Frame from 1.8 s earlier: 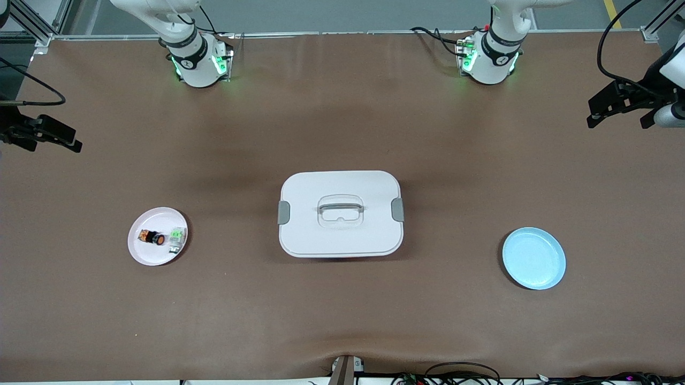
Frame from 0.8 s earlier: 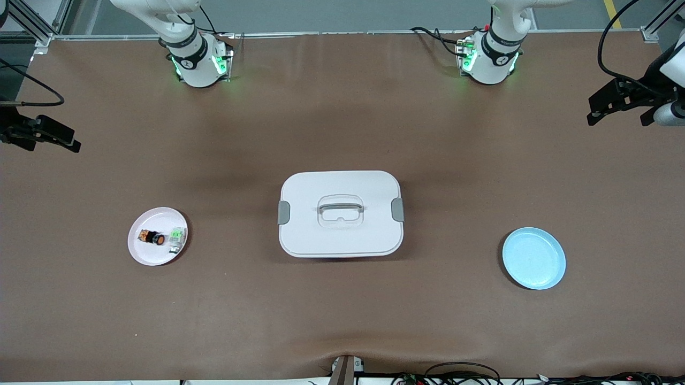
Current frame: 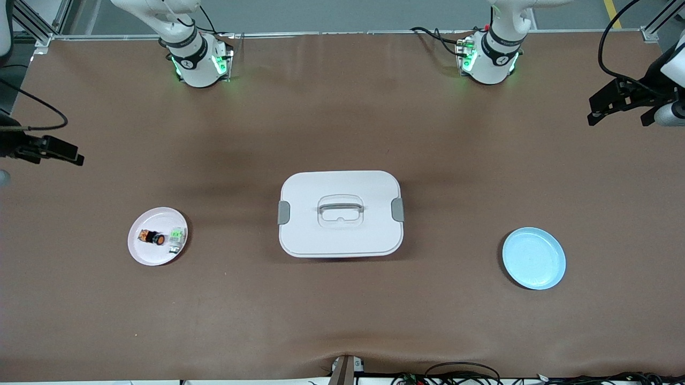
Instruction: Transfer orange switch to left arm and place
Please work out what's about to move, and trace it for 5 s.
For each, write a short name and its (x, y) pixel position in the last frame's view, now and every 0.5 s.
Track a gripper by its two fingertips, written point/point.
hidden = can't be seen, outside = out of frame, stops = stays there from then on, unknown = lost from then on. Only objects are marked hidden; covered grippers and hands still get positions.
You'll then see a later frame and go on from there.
orange and black switch: (152, 237) (152, 237) (152, 237) (152, 237) (152, 237) (152, 237) (152, 237) (152, 237) (152, 237) (150, 234) (138, 225)
robot's left gripper: (591, 122)/(640, 123) (587, 132)/(635, 132) (587, 144)/(634, 145) (601, 145)/(648, 144) stops
robot's right gripper: (41, 159)/(81, 161) (54, 184)/(92, 186) (76, 221)/(109, 224) (112, 235)/(140, 239) (128, 238)/(153, 243) (134, 236)/(159, 242) (137, 235)/(161, 241) (138, 235)/(162, 241) (144, 235)/(162, 239) (141, 232)/(160, 236) (127, 218)/(146, 225)

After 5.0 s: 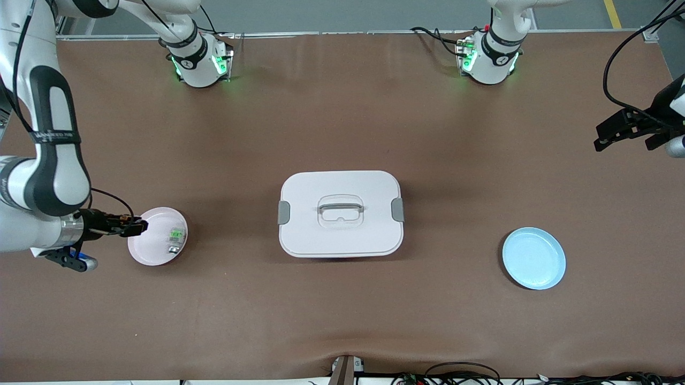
orange and black switch: (137, 226) (167, 208) (226, 193) (293, 178) (345, 171) (373, 168) (389, 159) (394, 154) (397, 155) (399, 155) (403, 155)
robot's left gripper: (598, 147)/(645, 146) (598, 147)/(645, 146) (566, 135)/(606, 138) (534, 124)/(572, 129) (512, 118)/(548, 126) (471, 136)/(503, 148) (434, 146)/(466, 154) (405, 146)/(437, 154) (387, 145)/(416, 152) (388, 144)/(406, 148) (393, 141)/(405, 144)
robot's right gripper: (127, 218)/(146, 225) (156, 197)/(172, 210) (221, 179)/(235, 200) (299, 165)/(306, 192) (350, 158)/(351, 188) (379, 160)/(376, 190) (395, 145)/(394, 175) (398, 141)/(398, 171) (403, 140)/(402, 170) stops

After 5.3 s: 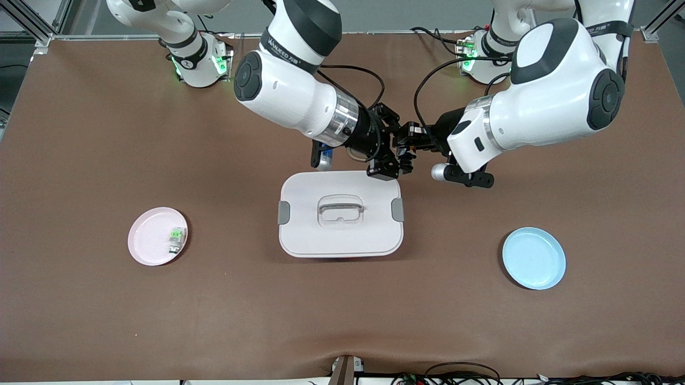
orange and black switch: (406, 156) (414, 162) (424, 169) (454, 184) (496, 205) (520, 226) (532, 239) (541, 249) (542, 253) stops
robot's left gripper: (395, 142)/(407, 145) (409, 148)/(420, 151) (417, 153)/(429, 156) (448, 171)/(460, 172) (495, 194)/(508, 196) (516, 215)/(528, 218) (530, 232)/(540, 238) (545, 240)/(553, 249) (550, 247)/(555, 257) (547, 249)/(550, 259) (544, 250)/(546, 260)
robot's right gripper: (409, 140)/(409, 170) (406, 138)/(404, 178) (401, 139)/(401, 178) (357, 140)/(375, 171) (300, 157)/(334, 167) (217, 192)/(256, 188) (160, 211)/(202, 208) (132, 220)/(176, 221) (108, 224)/(151, 226) (66, 217)/(112, 213) (49, 190)/(93, 188)

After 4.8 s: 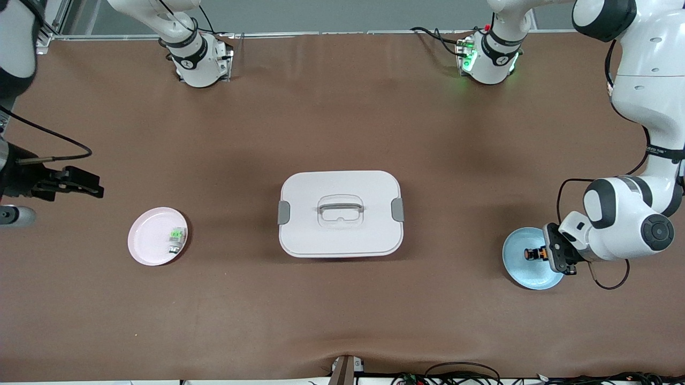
robot's left gripper: (544, 249)/(546, 259) (543, 249)/(547, 264) (548, 246)/(558, 276) (562, 241)/(580, 272) (575, 233)/(607, 257) (580, 224)/(617, 234) (548, 226)/(581, 219) (553, 220)/(590, 207) (570, 196)/(610, 181) (560, 183)/(600, 171) (539, 181)/(580, 171)
robot's right gripper: (56, 196)/(100, 193) (40, 184)/(85, 181) (37, 173)/(81, 172) (31, 170)/(76, 169) (37, 166)/(80, 164) (41, 158)/(84, 157) (43, 156)/(85, 154) (38, 154)/(81, 152) stops

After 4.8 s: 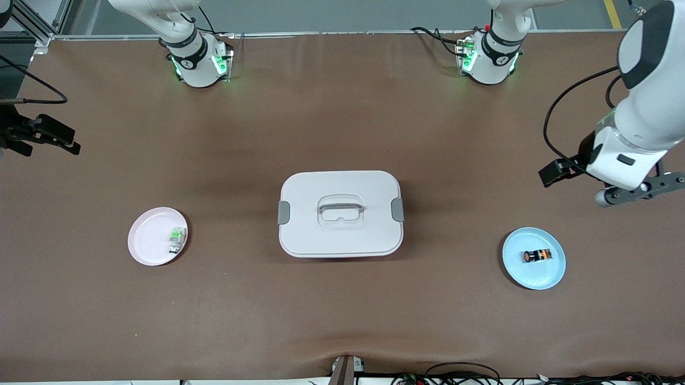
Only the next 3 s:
robot's left gripper: (546, 182)/(587, 172) (549, 179)/(591, 170) (568, 158)/(615, 153) (572, 128)/(619, 124) (575, 116)/(622, 114) (579, 116)/(624, 115) (582, 115)/(629, 114)

